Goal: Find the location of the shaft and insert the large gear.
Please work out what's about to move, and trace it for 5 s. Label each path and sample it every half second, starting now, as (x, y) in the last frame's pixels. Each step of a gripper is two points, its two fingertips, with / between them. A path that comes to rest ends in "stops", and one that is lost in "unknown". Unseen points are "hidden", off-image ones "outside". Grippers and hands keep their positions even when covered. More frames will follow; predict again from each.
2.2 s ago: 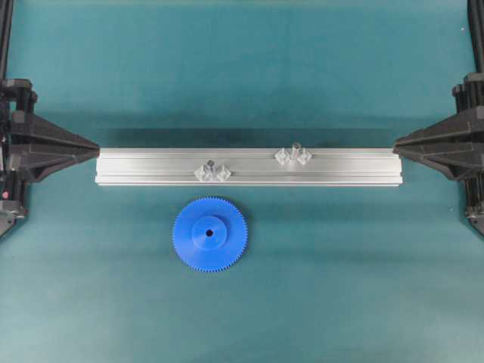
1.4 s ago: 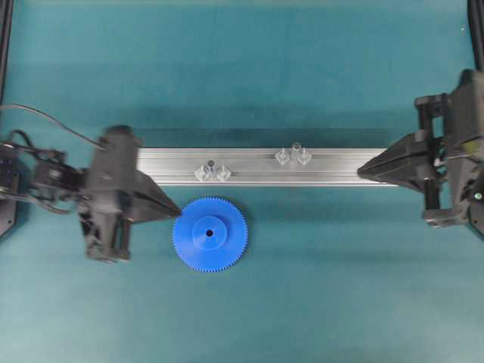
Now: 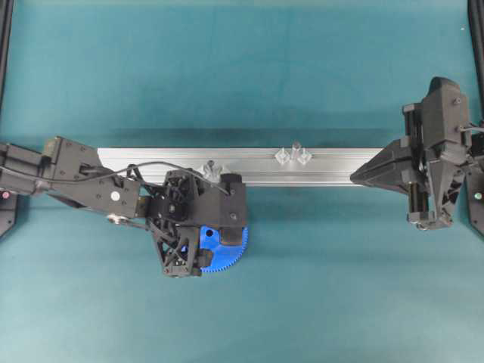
large blue gear: (209, 234) (209, 234) (209, 234) (209, 234) (209, 234) (242, 202) (274, 176) (303, 160) (303, 154) (303, 150) (300, 146)
robot's left gripper: (225, 213)/(222, 262) (222, 214)/(219, 262) (223, 214)/(221, 262) (219, 220)/(218, 257) (224, 219)/(222, 256) (245, 211)/(237, 252) (287, 139)/(278, 183) (325, 138)/(316, 179) (325, 132)/(316, 173) (314, 118)/(307, 158) (308, 114)/(302, 153)
robot's right gripper: (357, 173)/(357, 172) (361, 173)/(361, 172) (365, 173)/(365, 172) (368, 173)/(368, 172) (371, 172)/(371, 171) (380, 168)/(380, 167) (395, 164)/(395, 163) (398, 163)/(398, 162) (401, 159)/(401, 158) stops

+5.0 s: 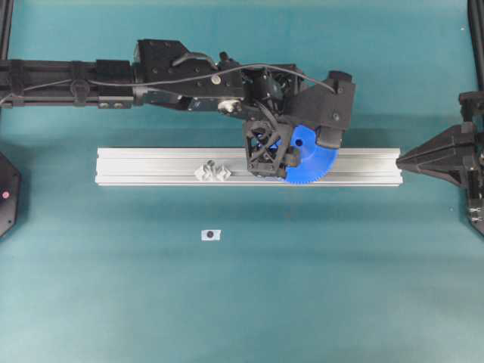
robot's left gripper: (308, 114)/(302, 153) (308, 114)/(302, 153) (312, 119)/(306, 164) (321, 114)/(315, 162) (327, 113)/(321, 162) (316, 117)/(311, 165) (301, 110)/(298, 160) (276, 107)/(279, 159) (248, 101)/(251, 156) (221, 105)/(223, 161) (197, 111)/(197, 168)
robot's right gripper: (401, 158)/(401, 157) (401, 158)/(401, 157) (401, 158)/(401, 157) (401, 158)/(401, 157) (401, 158)/(401, 157) (402, 158)/(402, 157) (413, 158)/(413, 157) (414, 158)/(414, 157) (417, 157)/(417, 156) stops

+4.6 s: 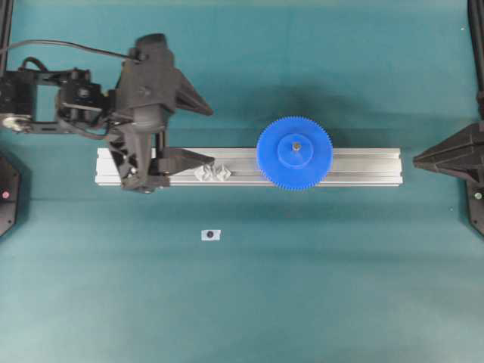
robot's left gripper: (217, 105)/(219, 161) (194, 114)/(194, 171) (178, 116)/(177, 173) (169, 121)/(167, 178) (162, 120)/(160, 178) (160, 121)/(158, 179) (153, 120)/(151, 178) (144, 120)/(142, 178) stops

